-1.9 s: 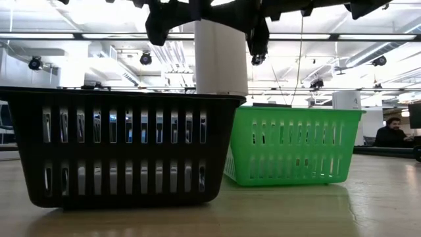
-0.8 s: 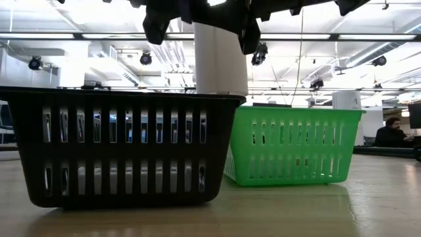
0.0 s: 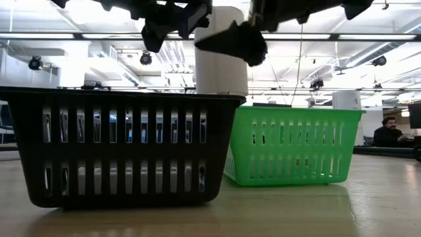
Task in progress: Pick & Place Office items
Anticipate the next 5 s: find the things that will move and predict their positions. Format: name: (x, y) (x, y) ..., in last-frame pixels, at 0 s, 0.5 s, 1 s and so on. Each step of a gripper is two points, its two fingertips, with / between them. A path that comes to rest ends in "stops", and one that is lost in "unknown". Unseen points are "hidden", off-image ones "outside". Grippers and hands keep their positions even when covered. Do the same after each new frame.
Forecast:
dark blue box: (194, 17) (186, 15) (165, 16) (158, 37) (160, 86) hidden hidden hidden hidden hidden hidden
robot's left gripper: (208, 19)/(210, 2) (203, 14)/outside outside (192, 77)/(194, 53) (184, 73)/(182, 17) (185, 64)/outside (176, 7)/outside (179, 12)/outside (171, 43)/(184, 21) (167, 60)/(180, 37) (178, 29)/(189, 14)
robot's right gripper: outside/(196, 44) (312, 59)/(306, 82) outside/(320, 23) outside/(320, 23) outside/(320, 23) outside/(321, 26) (320, 13)/(317, 31) (304, 5)/(321, 7) (290, 18)/(303, 27) (278, 43)/(297, 35) (235, 23)/(241, 31)

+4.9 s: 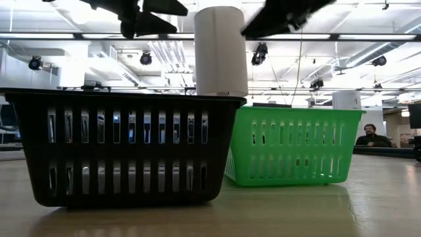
robot's left gripper: (177, 28)/(187, 12) (172, 52)/(186, 39) (167, 76)/(186, 58) (179, 105)/(203, 93) (183, 121)/(209, 116) (176, 132)/(203, 129) (177, 139)/(205, 137) (179, 147)/(207, 145) (184, 150)/(203, 148) (196, 147)/(198, 147) (204, 146)/(210, 145)
robot's right gripper: (242, 34)/(251, 38) (246, 34)/(251, 38) (269, 39)/(275, 45) (286, 51)/(292, 57) (301, 69)/(309, 71) stops

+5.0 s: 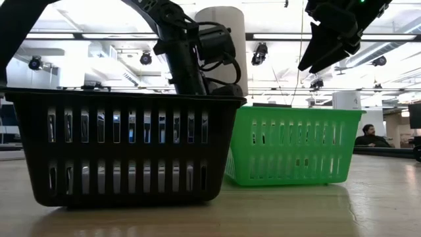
small white rectangular item: hidden hidden hidden hidden hidden hidden (230, 47) (227, 34) (225, 39) (230, 31) (240, 9)
robot's left gripper: (204, 146)/(210, 145) (199, 149)/(216, 146) (196, 156)/(213, 153) (198, 160)/(212, 157) (205, 156)/(215, 154) (221, 139)/(229, 135) (231, 71)/(237, 63) (227, 46)/(232, 37) (220, 62)/(225, 53) (230, 44)/(234, 30) (245, 8)/outside
robot's right gripper: (299, 70)/(309, 73) (299, 70)/(309, 73) (299, 70)/(309, 73) (299, 69)/(309, 73) (299, 69)/(309, 73) (298, 70)/(309, 72) (295, 70)/(307, 72) (266, 44)/(271, 53) (271, 40)/(266, 43) (288, 23)/(266, 17) outside

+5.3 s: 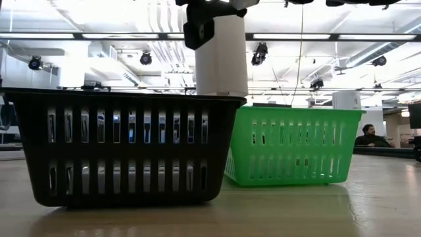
small white rectangular item: (243, 1) (250, 1) (257, 1) hidden hidden hidden hidden hidden hidden hidden (257, 0)
robot's left gripper: (245, 7)/outside outside outside outside outside outside outside outside outside (257, 0)/outside (256, 12)/outside
robot's right gripper: outside outside outside outside outside outside outside outside outside (254, 0)/outside (253, 2)/(250, 1)

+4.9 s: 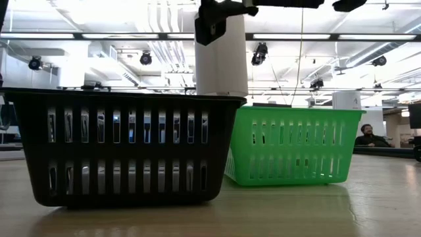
small white rectangular item: (257, 0) (261, 1) (270, 11) (277, 24) (285, 45) (287, 61) (288, 77) (275, 100) (261, 103) hidden hidden
robot's left gripper: (256, 8)/outside (246, 25)/outside (216, 32)/outside (196, 51)/(212, 43) (189, 39)/(205, 34) (193, 31)/(209, 25) (193, 31)/(210, 25) (192, 32)/(208, 27) (189, 37)/(205, 31) (188, 37)/(205, 31) (186, 51)/(205, 43)
robot's right gripper: (253, 1)/(250, 0) (256, 4)/(252, 2) (268, 24)/(262, 23) (273, 28)/(268, 31) (288, 56)/(283, 60) (292, 60)/(287, 65) (299, 79)/(294, 88) (275, 115)/(272, 118) (262, 109)/(260, 110) (266, 110)/(262, 114) (289, 83)/(290, 75)

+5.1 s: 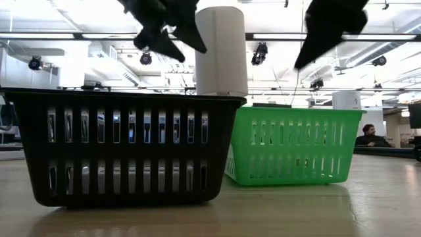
robot's left gripper: (186, 59)/(206, 51) (188, 70)/(208, 58) (199, 69)/(218, 49) (187, 89)/(207, 68) (193, 112)/(216, 98) (205, 134)/(229, 126) (217, 134)/(240, 123) (213, 135)/(237, 128) (201, 153)/(225, 151) (211, 158)/(237, 153) (210, 162)/(234, 158)
robot's right gripper: (296, 68)/(300, 61) (299, 9)/(306, 8) (298, 2)/(307, 1) (297, 0)/outside (297, 2)/(307, 0) (299, 7)/(308, 5) stops

